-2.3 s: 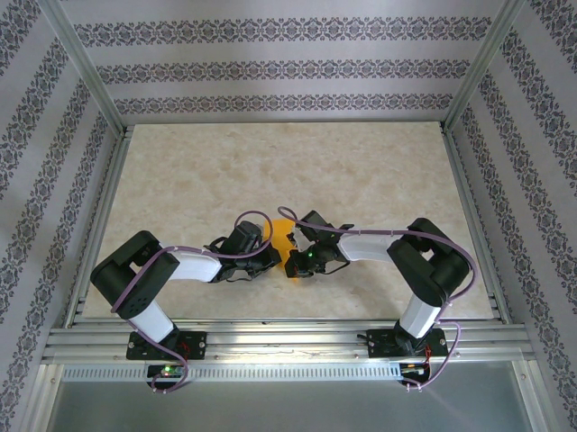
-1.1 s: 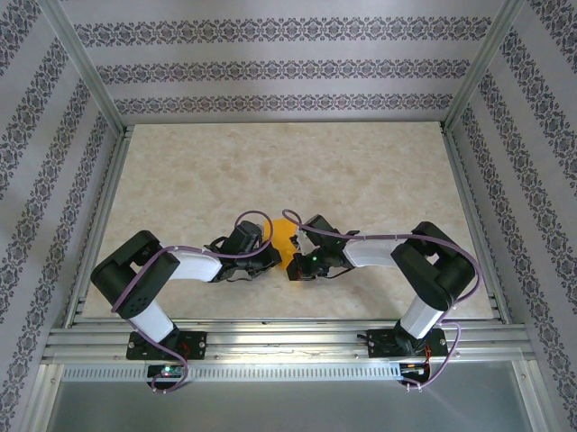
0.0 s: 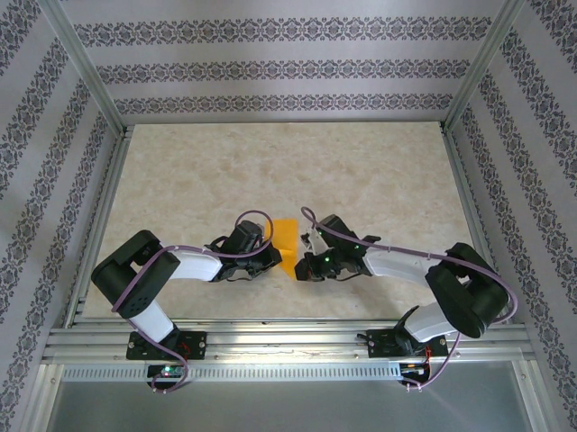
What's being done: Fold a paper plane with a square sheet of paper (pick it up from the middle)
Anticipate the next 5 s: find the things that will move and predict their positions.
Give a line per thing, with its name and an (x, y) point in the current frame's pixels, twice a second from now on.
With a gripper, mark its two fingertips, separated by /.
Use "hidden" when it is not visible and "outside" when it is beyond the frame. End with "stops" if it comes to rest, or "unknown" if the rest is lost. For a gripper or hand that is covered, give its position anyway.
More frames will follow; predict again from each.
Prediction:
robot's left gripper: (280, 260)/(280, 260) (280, 259)/(280, 259) (281, 256)/(281, 256) (274, 253)/(274, 253) (260, 244)/(260, 244) (273, 243)/(273, 243) (281, 257)/(281, 257) (270, 250)/(270, 250) (260, 242)/(260, 242) (276, 248)/(276, 248) (276, 251)/(276, 251)
robot's right gripper: (295, 278)/(295, 278) (284, 268)/(284, 268) (288, 269)/(288, 269) (289, 270)/(289, 270) (289, 270)/(289, 270) (289, 269)/(289, 269) stops

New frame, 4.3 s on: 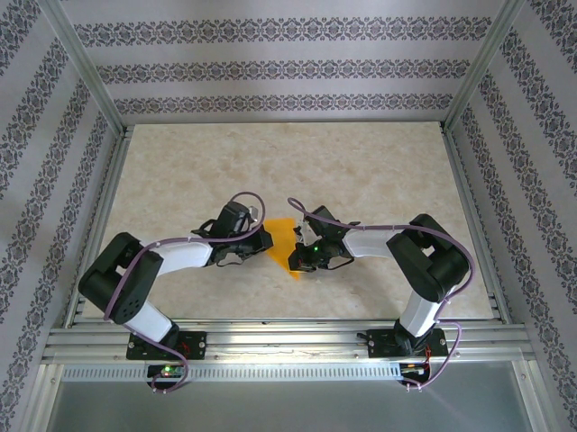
robot's left gripper: (272, 243)/(272, 243) (276, 251)/(276, 251) (276, 250)/(276, 250) (274, 250)/(274, 250) (272, 251)/(272, 251) (261, 241)/(269, 237) (252, 240)/(259, 235) (254, 243)/(262, 238) (250, 239)/(258, 231) (256, 240)/(263, 231) (265, 232)/(268, 227)
robot's right gripper: (290, 269)/(290, 269) (294, 270)/(294, 270) (279, 265)/(280, 265) (291, 277)/(292, 278) (301, 264)/(304, 265) (300, 254)/(307, 256) (291, 250)/(299, 251) (290, 246)/(293, 246) (290, 241)/(290, 241) (293, 239)/(293, 239) (296, 236)/(296, 236)

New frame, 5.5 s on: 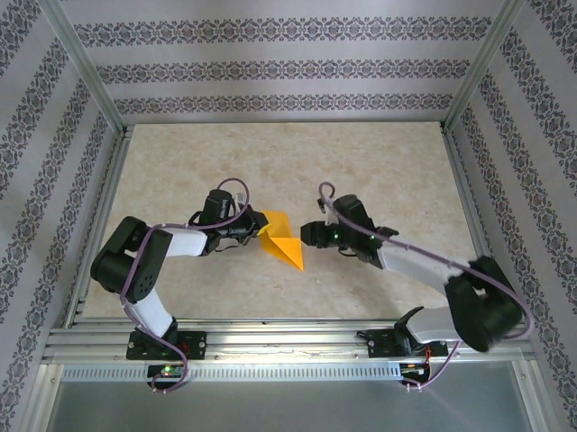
orange sheet of paper: (279, 238) (279, 236) (278, 236) (277, 236) (274, 237) (271, 239) (267, 242) (264, 242) (264, 240) stops
robot's left gripper: (270, 223)/(270, 223) (270, 220)/(270, 220) (270, 221)/(270, 221) (270, 221)/(270, 221) (270, 221)/(270, 221) (268, 223)/(271, 219) (252, 228)/(263, 216) (248, 234)/(257, 225) (253, 231)/(255, 229) (264, 233)/(264, 233) (270, 230)/(270, 230)
robot's right gripper: (301, 233)/(309, 233) (288, 263)/(297, 254) (286, 257)/(293, 251) (286, 256)/(291, 251) (288, 257)/(293, 253) (289, 257)/(290, 255) (286, 260)/(287, 259) (280, 258)/(281, 258) stops

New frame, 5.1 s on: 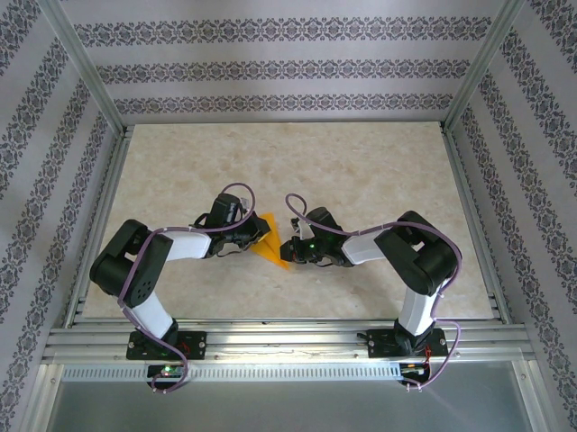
robot's right gripper: (278, 256)/(279, 256) (279, 255)/(279, 255) (279, 255)/(279, 255) (279, 255)/(279, 255) (279, 255)/(279, 255) (279, 255)/(279, 255) (277, 254)/(280, 255) (281, 260)/(282, 260) (284, 264)/(284, 265) (287, 274)/(287, 274) (287, 274)/(290, 275)

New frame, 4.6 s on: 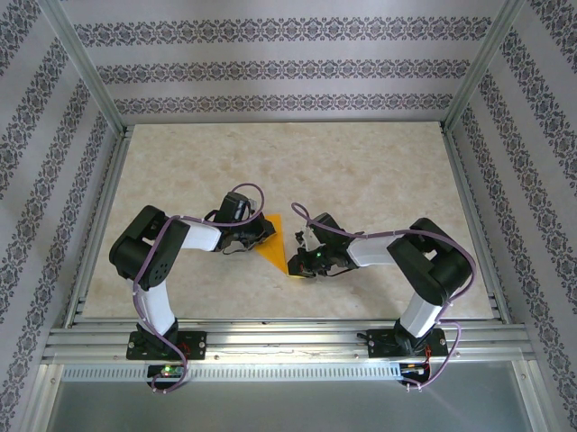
robot's right gripper: (287, 274)/(288, 274) (288, 267)/(291, 268) (276, 247)/(276, 247) (275, 254)/(275, 254) (277, 264)/(278, 264) (278, 269)/(278, 269) (284, 279)/(284, 280) (277, 248)/(277, 248) (276, 252)/(276, 252) (278, 257)/(278, 258) (279, 259)/(279, 259)

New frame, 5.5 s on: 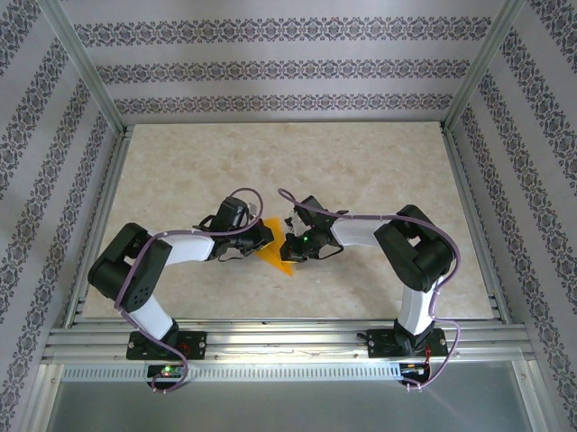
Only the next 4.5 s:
robot's left gripper: (274, 239)/(274, 239) (276, 246)/(276, 246) (273, 241)/(273, 241) (264, 230)/(264, 230) (253, 220)/(253, 220) (251, 210)/(251, 210) (276, 238)/(276, 238) (275, 241)/(275, 241) stops

